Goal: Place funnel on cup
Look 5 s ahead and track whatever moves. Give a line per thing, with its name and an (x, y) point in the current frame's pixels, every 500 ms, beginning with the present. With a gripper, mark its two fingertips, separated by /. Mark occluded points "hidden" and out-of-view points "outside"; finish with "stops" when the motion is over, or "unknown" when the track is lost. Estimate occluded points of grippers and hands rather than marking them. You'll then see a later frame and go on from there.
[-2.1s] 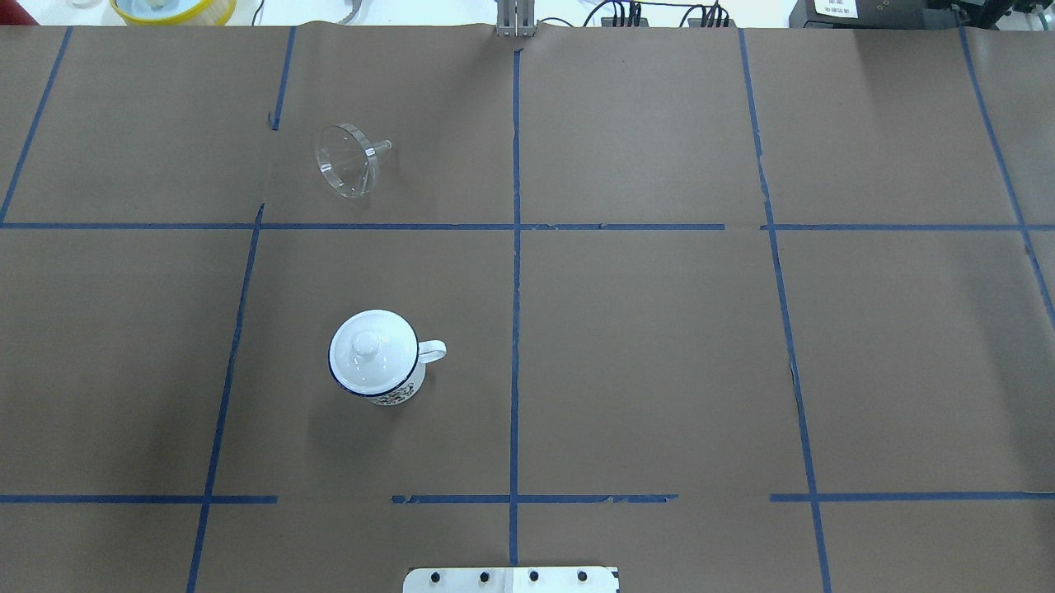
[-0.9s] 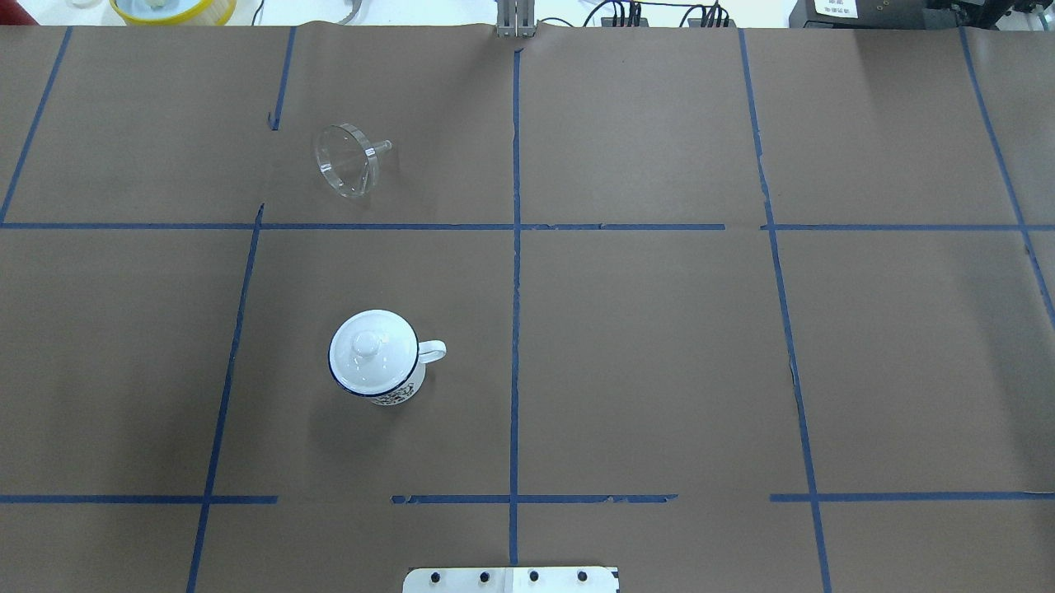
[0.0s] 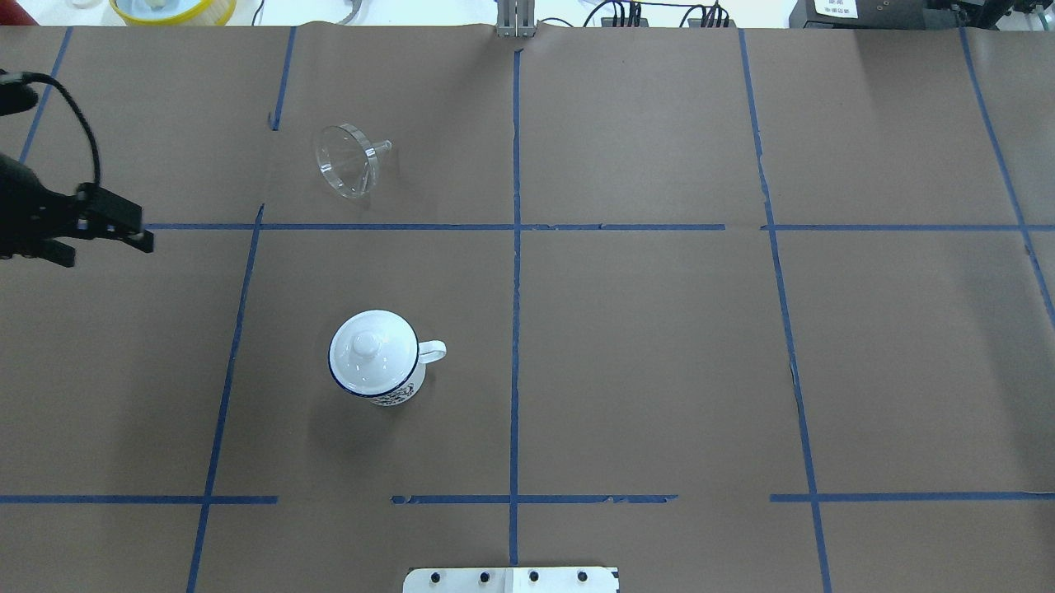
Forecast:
white round cup lid: (373, 351) (373, 351) (373, 351) (373, 351) (373, 351) (373, 351) (371, 350) (353, 334) (307, 298) (281, 313) (261, 344)
robot's left gripper: (76, 258)/(149, 246) (243, 297)/(317, 282) (312, 327)/(379, 315) (331, 338)/(387, 329) (337, 341)/(386, 332) (341, 350)/(389, 342) (354, 350)/(381, 345) (336, 335)/(364, 329) (288, 289)/(317, 282) (230, 307)/(259, 301) (223, 345)/(250, 338)

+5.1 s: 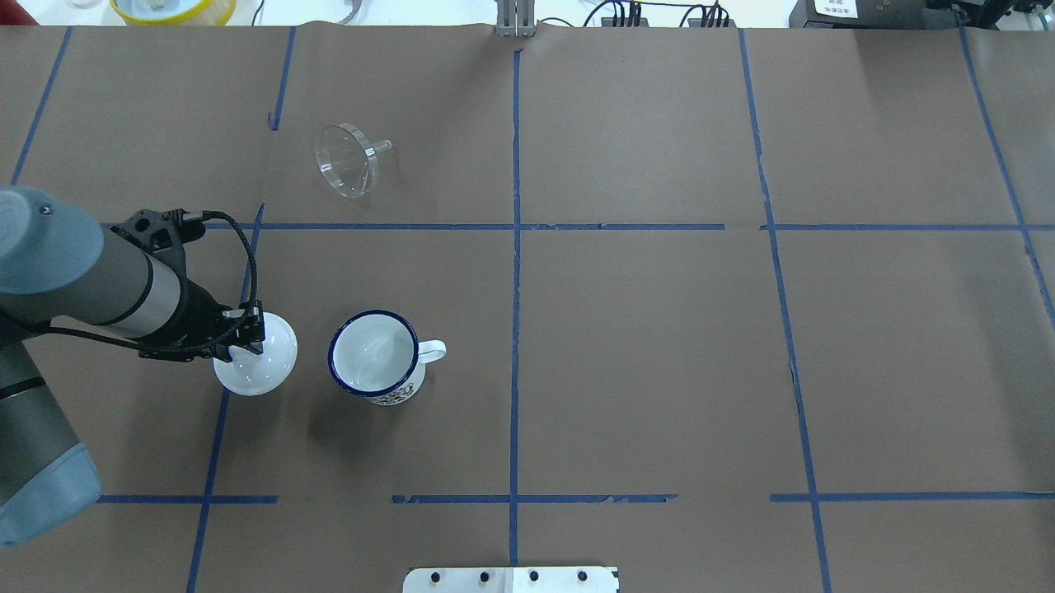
white round cup lid: (256, 352) (265, 377) stops
robot's left gripper: (232, 354)/(258, 347) (247, 378)/(271, 372) (248, 381)/(277, 374) (223, 353)/(288, 335) (242, 248)/(298, 212) (296, 164)/(327, 111) (316, 130)/(333, 76) (331, 138)/(344, 89) (341, 146)/(353, 103) (346, 145)/(355, 111) (348, 145)/(357, 116)

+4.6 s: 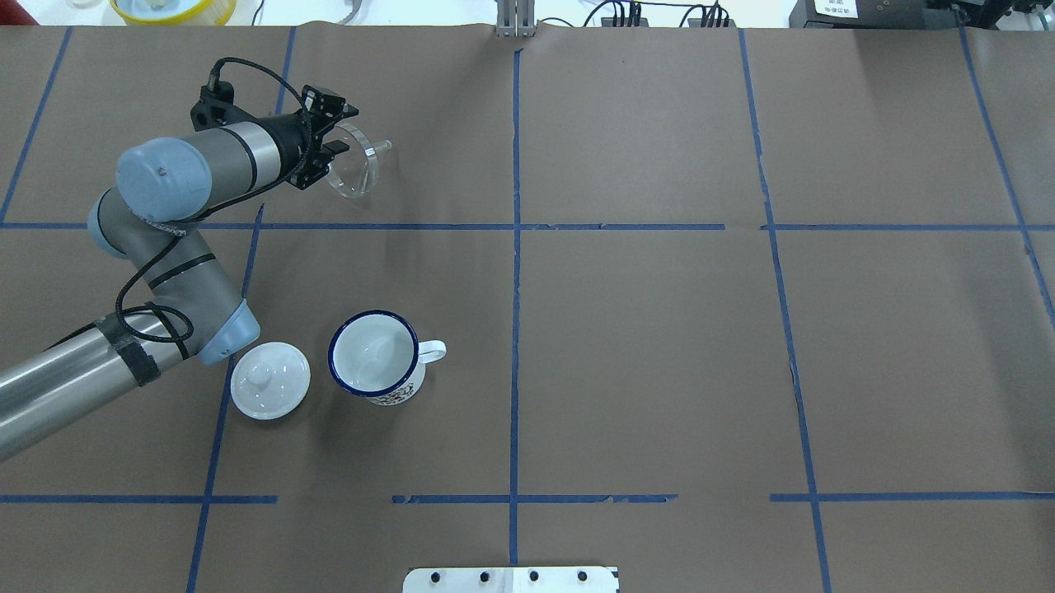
clear glass funnel: (349, 160) (350, 161) (349, 165) (343, 182) (336, 199) (338, 253) (348, 327) (361, 347) (369, 349) stops
robot's left gripper: (346, 145)/(355, 112) (349, 145)/(357, 117) (358, 128)/(359, 124) (372, 95)/(373, 93) (366, 125)/(367, 123) (360, 223)/(362, 221) (381, 288)/(383, 286) (393, 321)/(394, 319) (397, 322)/(399, 320) (401, 321)/(403, 319) (388, 330)/(411, 311)

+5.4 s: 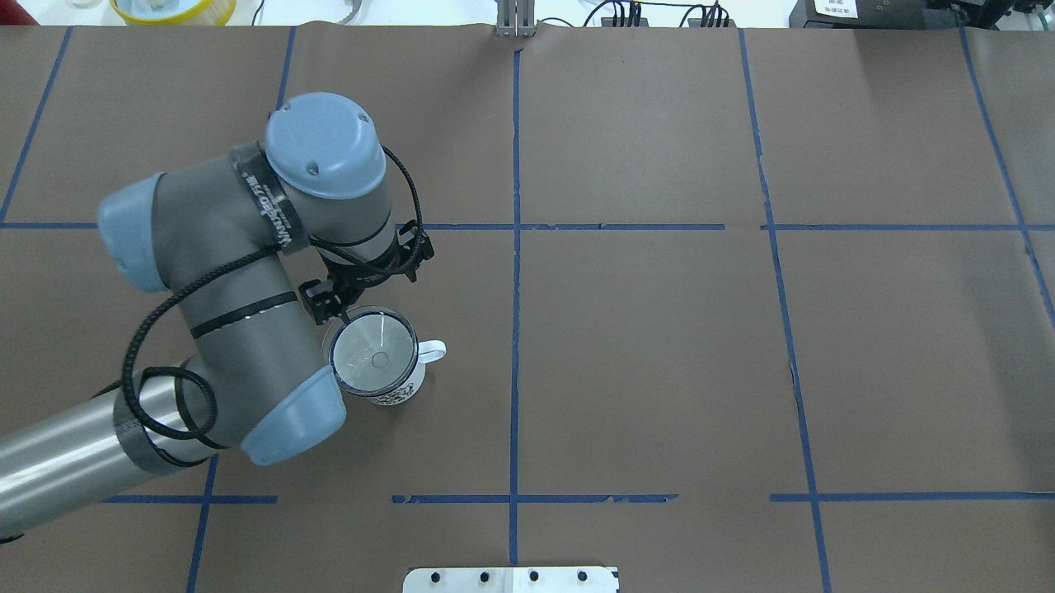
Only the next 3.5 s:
robot's left gripper: (346, 314)/(406, 278) (221, 196)/(295, 181) outside/(61, 124) outside outside outside outside outside

